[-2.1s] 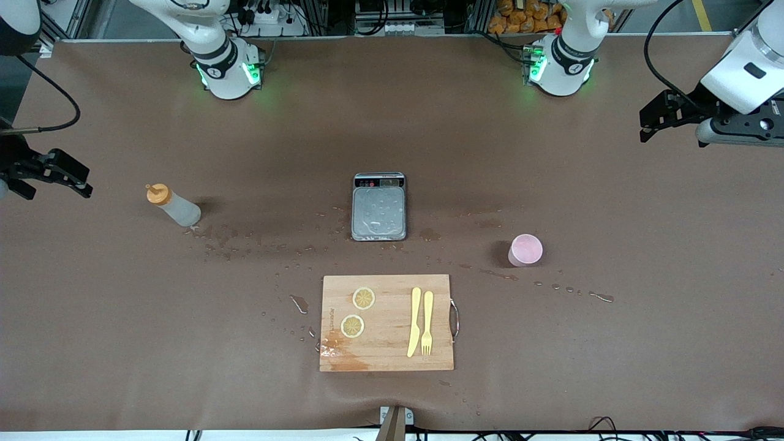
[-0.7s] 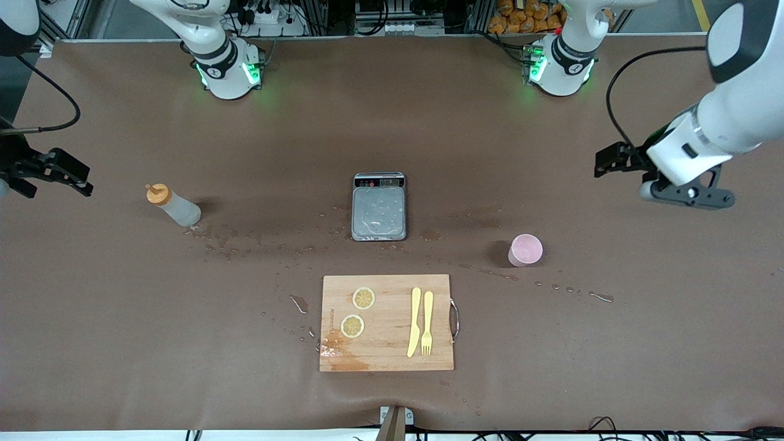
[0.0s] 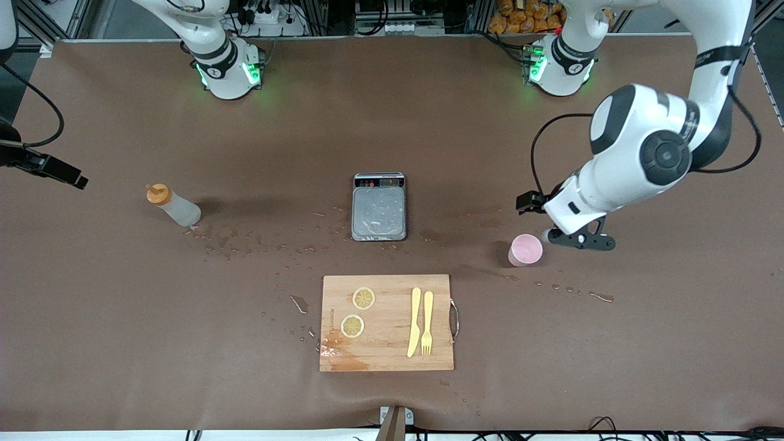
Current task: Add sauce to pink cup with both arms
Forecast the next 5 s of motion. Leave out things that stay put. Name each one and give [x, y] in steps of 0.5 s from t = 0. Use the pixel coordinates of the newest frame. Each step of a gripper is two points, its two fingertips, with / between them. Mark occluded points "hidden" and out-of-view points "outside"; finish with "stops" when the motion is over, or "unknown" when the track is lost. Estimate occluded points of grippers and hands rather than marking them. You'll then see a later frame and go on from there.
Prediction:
pink cup: [526, 250] [526, 250] [526, 250] [526, 250] [526, 249] [527, 247] [532, 252] [495, 240] [443, 221] [395, 206] [371, 201]
robot's left gripper: [522, 212]/[560, 217] [539, 235]/[576, 238] [531, 245]/[565, 248] [527, 250]/[560, 253] [526, 247]/[552, 249] [535, 248]/[538, 248] [542, 255]/[543, 255] [514, 246]/[515, 245] [452, 220]/[454, 220] [401, 205]/[402, 205] [381, 198]/[383, 198]
robot's right gripper: [41, 171]/[83, 184] [51, 163]/[74, 187] [79, 163]/[88, 196] [91, 163]/[93, 197] [111, 168]/[114, 201] [132, 179]/[133, 210] [149, 190]/[149, 220] [165, 194]/[166, 223] [172, 195]/[174, 224] [181, 198]/[182, 222] [181, 203]/[182, 219]

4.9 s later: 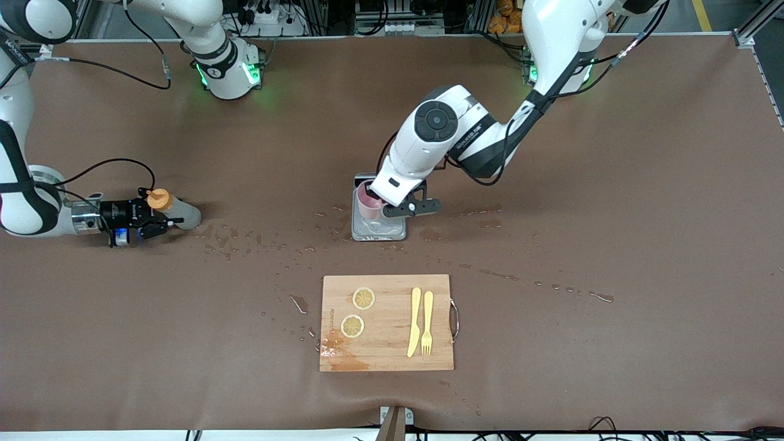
sauce bottle with orange cap: [175, 209] [169, 213] [166, 214] [159, 212] [169, 209] [199, 205] [232, 200] [274, 194] [301, 187] [307, 186] [314, 185]
robot's left gripper: [382, 199]/[384, 199] [380, 197]/[382, 196] [382, 198]/[385, 198] [371, 205]/[396, 204] [401, 215]/[438, 210] [487, 235]/[528, 227] [596, 218]/[643, 212] [676, 165]/[729, 167] [659, 159]/[711, 163] [656, 149]/[709, 153] [653, 149]/[704, 152]
robot's right gripper: [182, 202]/[183, 219] [174, 206]/[176, 221] [171, 206]/[173, 222] [164, 205]/[168, 221] [169, 202]/[173, 220] [197, 196]/[200, 216] [228, 190]/[229, 209] [263, 182]/[262, 202] [288, 173]/[284, 192] [296, 175]/[293, 192] [299, 176]/[296, 192]

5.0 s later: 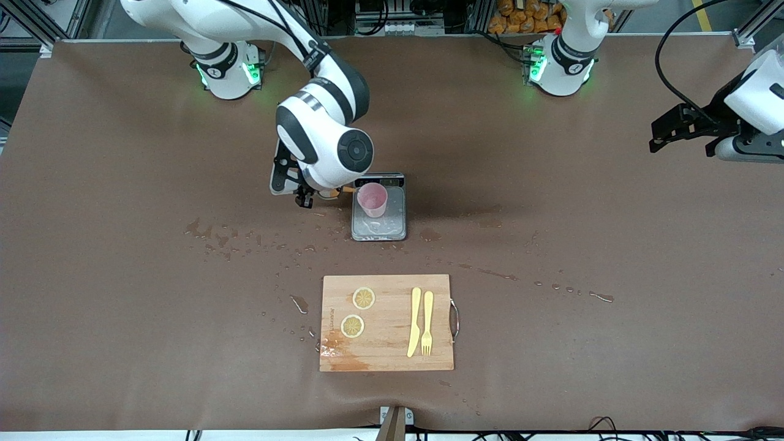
sauce bottle with orange cap: [314, 185] [314, 187] [295, 198] [270, 190] [232, 190] [187, 186] [164, 188] [170, 194] [183, 198] stops
robot's right gripper: [299, 175]/[296, 192] [300, 179]/[297, 193] [282, 186]/[279, 203] [255, 181]/[253, 199] [223, 182]/[224, 199] [179, 176]/[183, 196] [165, 179]/[170, 197] [173, 185]/[177, 201] [187, 189]/[191, 206] [173, 189]/[179, 218] [131, 189]/[143, 218]

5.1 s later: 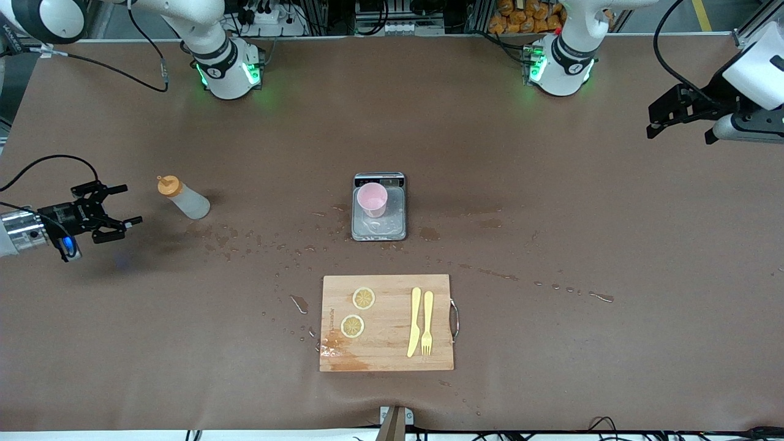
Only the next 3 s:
robot's right gripper: [127, 188]/[141, 217] [120, 189]/[144, 215] [116, 182]/[145, 206] [96, 189]/[135, 207] [47, 191]/[95, 199] [56, 191]/[106, 197] [49, 198]/[99, 202]

